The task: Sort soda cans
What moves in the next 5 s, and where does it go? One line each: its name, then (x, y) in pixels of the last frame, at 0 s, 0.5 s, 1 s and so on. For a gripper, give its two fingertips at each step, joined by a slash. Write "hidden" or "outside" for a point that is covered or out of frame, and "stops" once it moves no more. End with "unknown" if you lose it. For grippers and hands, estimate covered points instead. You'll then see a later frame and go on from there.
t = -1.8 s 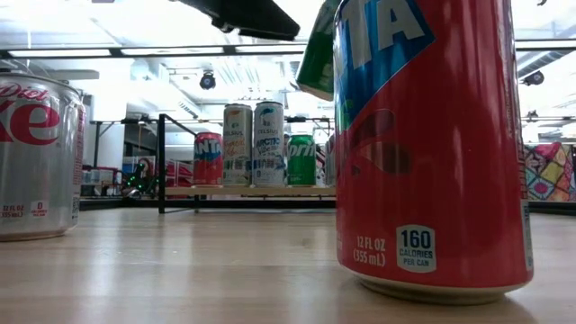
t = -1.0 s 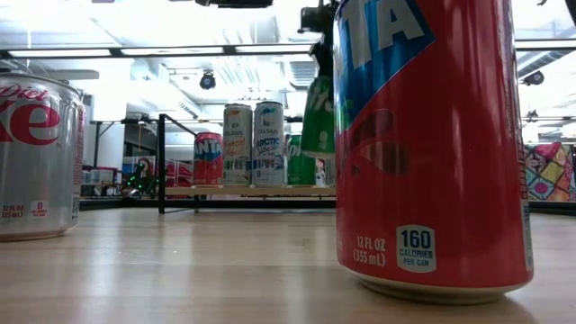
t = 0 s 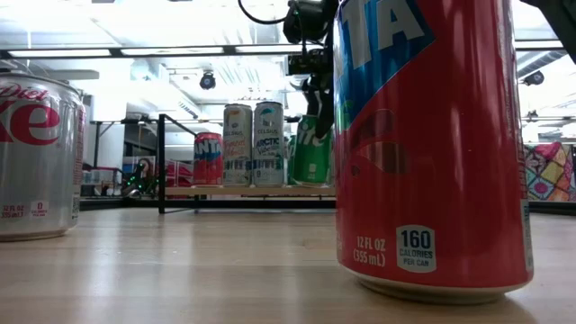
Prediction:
robot's right gripper: (318, 138)/(310, 133) (318, 139)/(310, 134) (315, 138)/(306, 133) (314, 138)/(306, 133) (314, 138)/(308, 130) (311, 137)/(306, 129) (311, 135)/(307, 127) (312, 130)/(308, 122) (317, 95)/(318, 93) (325, 84)/(330, 88) (324, 112)/(328, 111)

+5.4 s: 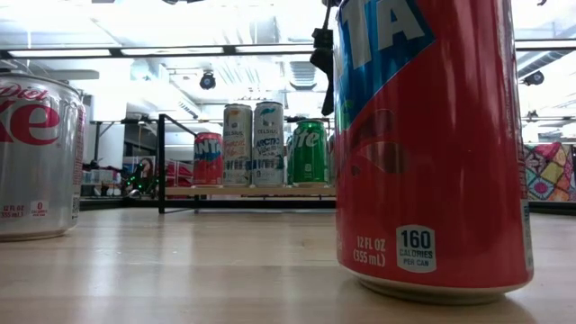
robot's left gripper: outside outside outside outside outside (220, 10)/(228, 11) (217, 3)/outside (224, 41)/(224, 41) (225, 21)/(225, 21) (227, 18)/(227, 18) (232, 24)/(232, 24)
robot's right gripper: (325, 117)/(325, 117) (326, 122)/(326, 122) (322, 122)/(322, 122) (324, 123)/(324, 123) (319, 126)/(319, 126) (318, 127)/(318, 127) (311, 123)/(311, 123) (314, 124)/(314, 124) (315, 125)/(315, 125) (311, 120)/(311, 120) (308, 127)/(308, 127)

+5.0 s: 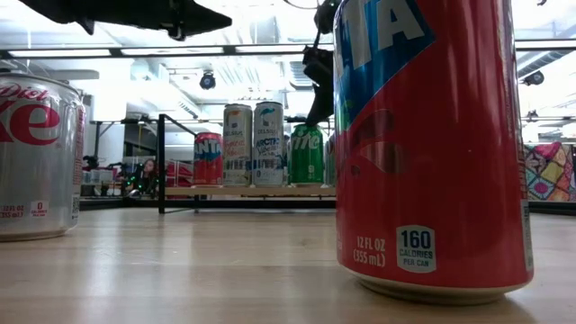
robot's left gripper: (232, 24)/(232, 24) (249, 42)/(249, 42) (249, 41)/(249, 41) (249, 40)/(249, 40) (261, 38)/(261, 38) (259, 37)/(259, 37) (259, 38)/(259, 38) (259, 38)/(259, 38) (264, 21)/(264, 21) outside outside
robot's right gripper: (308, 127)/(308, 127) (312, 128)/(312, 128) (312, 130)/(312, 130) (311, 133)/(311, 133) (311, 132)/(311, 132) (311, 133)/(311, 133) (313, 134)/(313, 134) (310, 129)/(310, 129) (324, 50)/(324, 50) outside outside

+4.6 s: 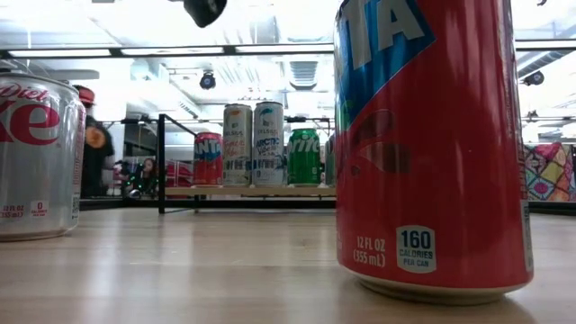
silver Diet Coke can: (29, 157) (29, 157) (29, 157) (29, 157) (29, 157) (29, 157) (31, 157) (93, 106) (235, 53) (288, 71) (314, 107)
robot's left gripper: outside (152, 5)/(152, 5) (108, 16)/(108, 16) (37, 40)/(37, 34) (36, 77)/(26, 59) (44, 89)/(36, 74) (43, 145)/(36, 141) (81, 106)/(77, 90) (237, 46)/(248, 23) (300, 66)/(309, 56) (311, 96)/(321, 96)
robot's right gripper: outside outside outside outside (397, 1)/(397, 1) (397, 1)/(397, 1) (397, 1)/(397, 1) (398, 2)/(398, 2) (435, 18)/(435, 19) (445, 23)/(445, 23) (439, 20)/(439, 20)

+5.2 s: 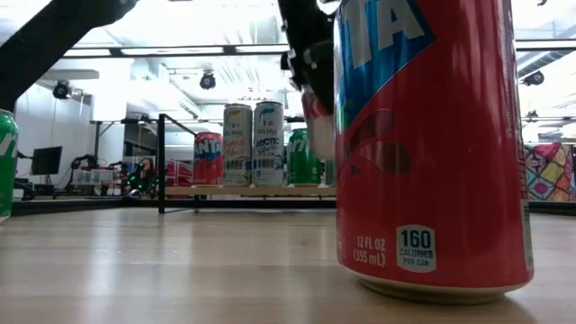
silver Diet Coke can: (324, 121) (326, 134) (327, 143) (328, 147) (329, 149) (328, 150) (329, 151) (329, 151) (334, 152) (339, 153) (339, 153)
robot's left gripper: (317, 108)/(327, 109) (318, 118)/(329, 121) (322, 131)/(333, 136) (324, 132)/(334, 136) (324, 133)/(333, 137) (324, 136)/(334, 139) (324, 139)/(333, 142) (325, 140)/(334, 144) (325, 141)/(336, 145) (323, 135)/(335, 141) (312, 123)/(320, 127)
robot's right gripper: (425, 15)/(425, 15) (418, 17)/(418, 17) (420, 23)/(420, 23) (419, 23)/(419, 23) (417, 21)/(417, 21) (417, 21)/(417, 21) (417, 21)/(417, 21) (417, 21)/(417, 21) (417, 21)/(417, 21) (417, 21)/(417, 21) (410, 16)/(410, 16)

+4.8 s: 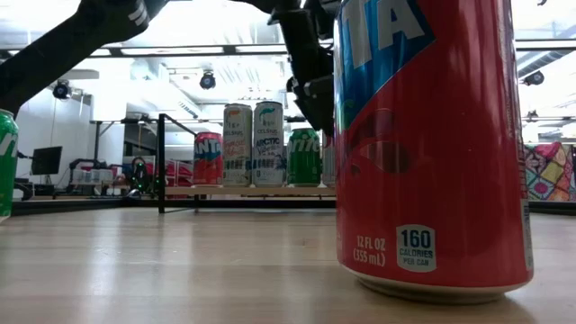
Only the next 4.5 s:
robot's left gripper: (318, 128)/(327, 134) (312, 99)/(317, 99) (321, 77)/(321, 76) (325, 58)/(325, 58) (310, 112)/(310, 112) (320, 120)/(320, 120) (321, 121)/(321, 121) (328, 126)/(328, 126) (321, 121)/(321, 121) (306, 70)/(306, 70)
robot's right gripper: (417, 21)/(417, 21) (395, 7)/(394, 7) (390, 5)/(390, 5) (378, 30)/(378, 30) (357, 55)/(357, 55) (354, 72)/(354, 72) (355, 72)/(355, 72) (356, 74)/(356, 74) (356, 75)/(356, 75) (356, 103)/(356, 103)

